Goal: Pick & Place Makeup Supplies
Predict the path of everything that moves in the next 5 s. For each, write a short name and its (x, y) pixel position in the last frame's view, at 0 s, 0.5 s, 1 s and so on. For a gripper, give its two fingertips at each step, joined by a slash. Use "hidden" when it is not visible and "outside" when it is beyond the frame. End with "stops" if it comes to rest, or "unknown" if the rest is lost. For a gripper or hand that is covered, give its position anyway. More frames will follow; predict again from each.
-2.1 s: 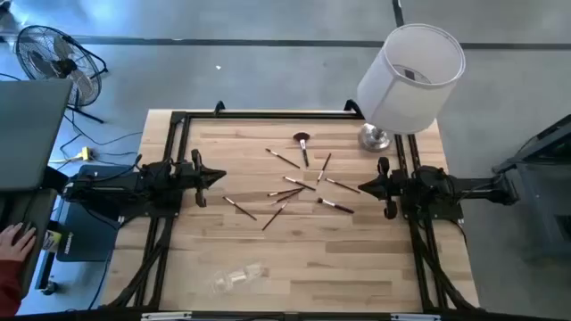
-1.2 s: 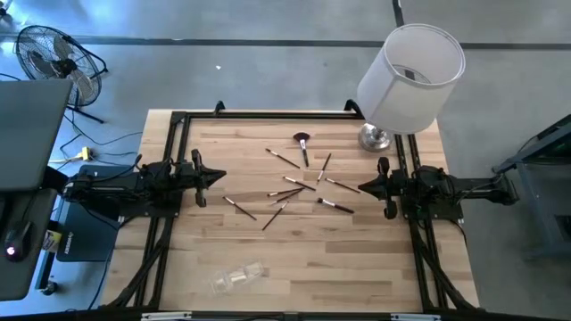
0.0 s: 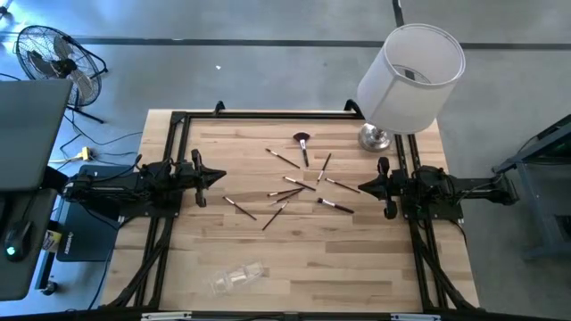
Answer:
robot's left gripper: (227, 175)/(227, 175) (227, 173)/(227, 173) (227, 172)/(227, 172) (225, 167)/(225, 167) (235, 171)/(235, 171) (228, 183)/(228, 183) (226, 197)/(226, 197) (225, 200)/(225, 200) (225, 195)/(225, 195) (233, 196)/(233, 196) (246, 196)/(246, 196)
robot's right gripper: (358, 187)/(358, 187) (358, 187)/(358, 187) (358, 187)/(358, 187) (358, 187)/(358, 187) (358, 187)/(358, 187) (358, 187)/(358, 187) (358, 187)/(358, 187) (358, 187)/(358, 187) (354, 192)/(354, 192) (343, 197)/(343, 197) (338, 198)/(338, 198)

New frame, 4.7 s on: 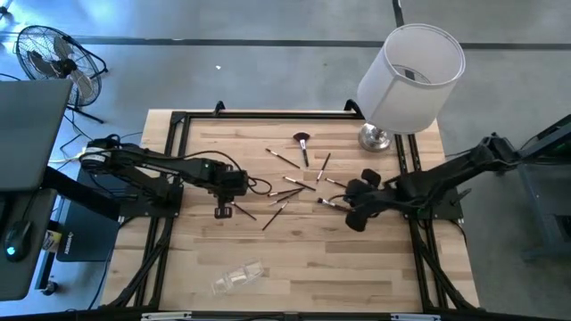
thin black makeup brush: (275, 217) (275, 217) (275, 217) (275, 217) (275, 217) (275, 217) (275, 217) (275, 217) (275, 227) (271, 238) (262, 247)
robot's left gripper: (233, 197)/(233, 197) (253, 196)/(253, 196) (267, 202)/(267, 202) (271, 207)/(271, 207) stops
robot's right gripper: (343, 199)/(343, 199) (329, 202)/(329, 202) (327, 195)/(327, 195) (321, 192)/(321, 192) (320, 194)/(320, 194) (320, 194)/(320, 194) (320, 194)/(320, 194) (320, 194)/(320, 194) (319, 194)/(319, 194) (317, 193)/(317, 193) (317, 198)/(317, 196)

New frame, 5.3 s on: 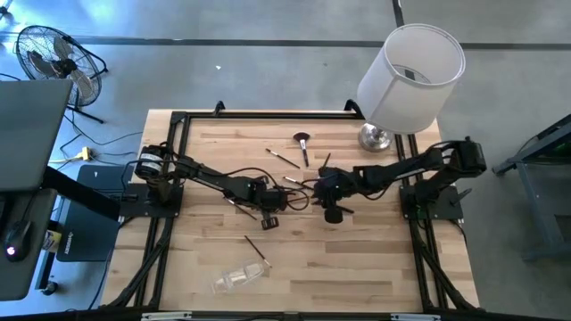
thin black makeup brush: (287, 197) (287, 197) (287, 197) (288, 197) (291, 197) (294, 197) (295, 185) (290, 169) (280, 165) (279, 161) (283, 151)
robot's left gripper: (273, 203)/(273, 203) (275, 204)/(275, 204) (276, 204)/(276, 204) (278, 203)/(278, 203) (272, 197)/(273, 203) (253, 185)/(255, 191) (262, 178)/(264, 184) (268, 170)/(270, 177) (276, 160)/(278, 171) (280, 152)/(282, 163) (283, 147)/(285, 157)
robot's right gripper: (310, 205)/(310, 199) (304, 205)/(302, 199) (308, 201)/(308, 198) (311, 202)/(311, 201) (311, 201)/(311, 201) (307, 205)/(307, 204) (300, 192)/(300, 192) (293, 180)/(293, 180) (286, 178)/(286, 178) (286, 176)/(286, 176) (288, 167)/(288, 167)

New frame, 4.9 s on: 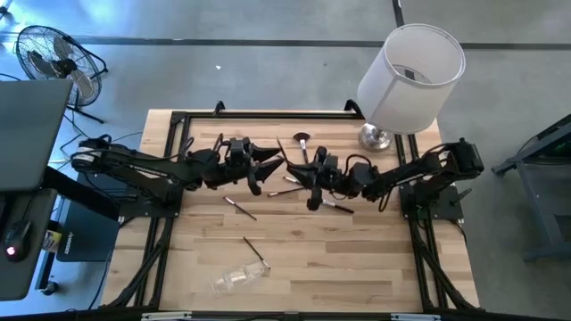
thin black makeup brush: (283, 151) (283, 151) (281, 151) (280, 151) (281, 154) (282, 159) (274, 169) (249, 190) (227, 224) (224, 274) (219, 284)
robot's left gripper: (281, 149)/(284, 158) (284, 144)/(286, 153) (284, 142)/(286, 152) (284, 143)/(286, 151) (286, 150)/(286, 151) (287, 155)/(288, 156) (281, 168)/(281, 169) (254, 183)/(255, 184) (227, 220)/(228, 221) (227, 275)/(227, 276) (220, 286)/(220, 287)
robot's right gripper: (288, 168)/(288, 167) (288, 167)/(288, 167) (287, 167)/(287, 167) (287, 168)/(287, 168) (287, 168)/(287, 168) (287, 171)/(288, 167) (313, 183)/(316, 178) (331, 196)/(332, 195) (332, 198)/(332, 198) (329, 198)/(329, 198) (327, 197)/(327, 197)

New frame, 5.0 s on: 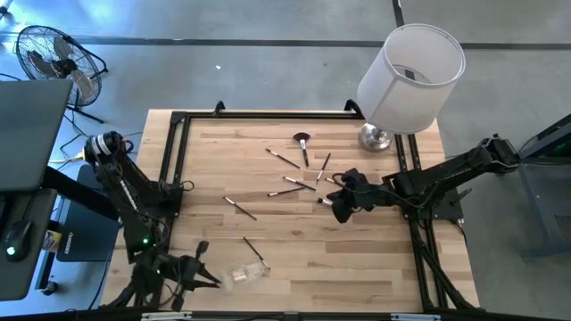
robot's left gripper: (220, 286)/(220, 287) (217, 283)/(217, 284) (219, 277)/(216, 282) (220, 273)/(218, 279) (227, 243)/(227, 248) (269, 219)/(270, 224) (272, 209)/(274, 212) (245, 207)/(247, 210) (244, 200)/(245, 204) stops
robot's right gripper: (327, 197)/(327, 197) (326, 195)/(326, 195) (326, 195)/(326, 195) (326, 195)/(326, 195) (326, 195)/(326, 195) (325, 199)/(326, 199) (326, 203)/(326, 202) (320, 207)/(323, 201) (329, 201)/(331, 194) (325, 203)/(326, 196) (328, 208)/(329, 202)

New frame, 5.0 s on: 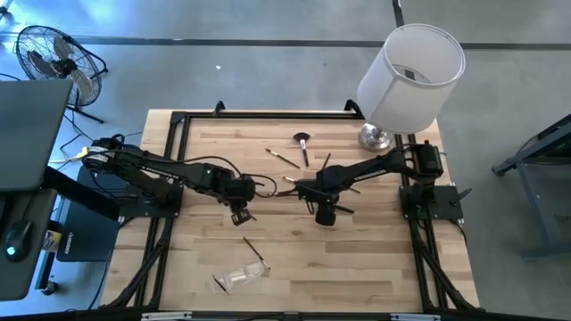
thick makeup brush with silver ferrule: (335, 206) (335, 206) (330, 204) (328, 207) (324, 208) (310, 205) (302, 196) (301, 190) stops
robot's left gripper: (244, 200)/(246, 204) (246, 200)/(247, 204) (250, 201)/(252, 205) (264, 204)/(265, 208) (267, 202)/(268, 207) (287, 189)/(289, 198) (297, 187)/(296, 197) (301, 182)/(301, 193) (305, 183)/(304, 194) (305, 183)/(304, 194) (310, 184)/(310, 195)
robot's right gripper: (328, 208)/(329, 202) (326, 205)/(326, 203) (323, 197)/(324, 196) (329, 198)/(329, 197) (319, 205)/(319, 204) (307, 199)/(308, 199) (304, 190)/(304, 189) (304, 186)/(304, 185) stops

